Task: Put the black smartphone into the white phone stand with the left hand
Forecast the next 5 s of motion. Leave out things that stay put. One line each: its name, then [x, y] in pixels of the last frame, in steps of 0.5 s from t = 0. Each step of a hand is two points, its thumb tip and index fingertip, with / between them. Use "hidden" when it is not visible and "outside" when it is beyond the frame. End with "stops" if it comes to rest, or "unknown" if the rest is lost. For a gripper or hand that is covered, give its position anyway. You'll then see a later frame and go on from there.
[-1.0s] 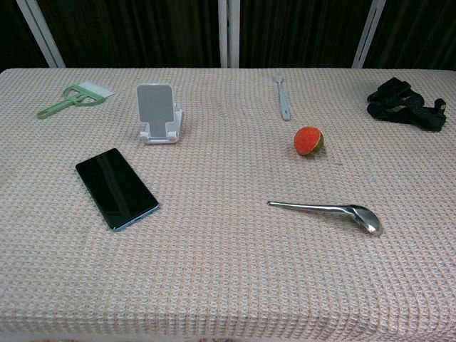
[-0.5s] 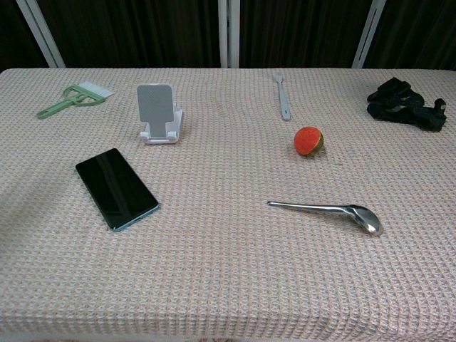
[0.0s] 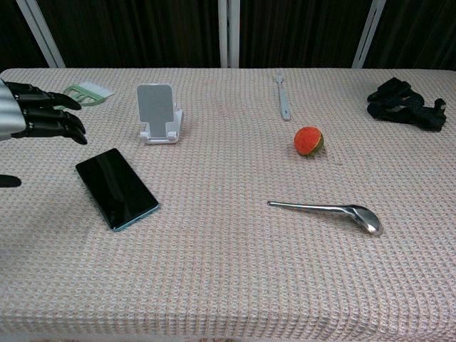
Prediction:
black smartphone: [117, 189] [117, 189] [117, 189] [117, 189] [117, 189] [117, 188] [116, 187] [108, 178] [98, 148] [92, 84] [135, 66]
left robot hand: [20, 182]/[85, 143] [56, 192]/[116, 155] [76, 191]/[135, 161] [85, 192]/[142, 167] [88, 189]/[141, 165] [87, 186]/[134, 165] [85, 184]/[132, 162] [77, 177]/[126, 152] [64, 146]/[116, 122] [56, 67]/[115, 54] [102, 46]/[158, 39]

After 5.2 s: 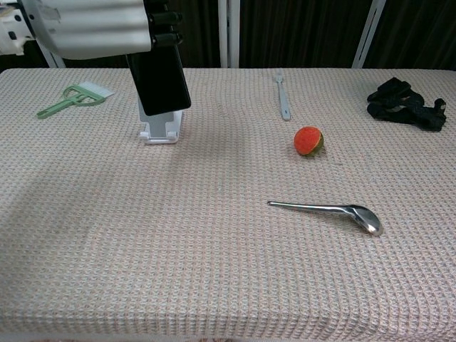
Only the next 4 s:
black smartphone: [157, 63] [153, 75] [155, 85] [157, 80] [159, 84] [156, 90] stops
left robot hand: [125, 44]/[180, 40] [128, 68]/[178, 72] [131, 81]/[179, 85] [133, 76]/[181, 80] [135, 81]/[182, 84] [132, 88]/[180, 91] [128, 91]/[187, 94] [123, 93]/[198, 96] [41, 79]/[104, 26]

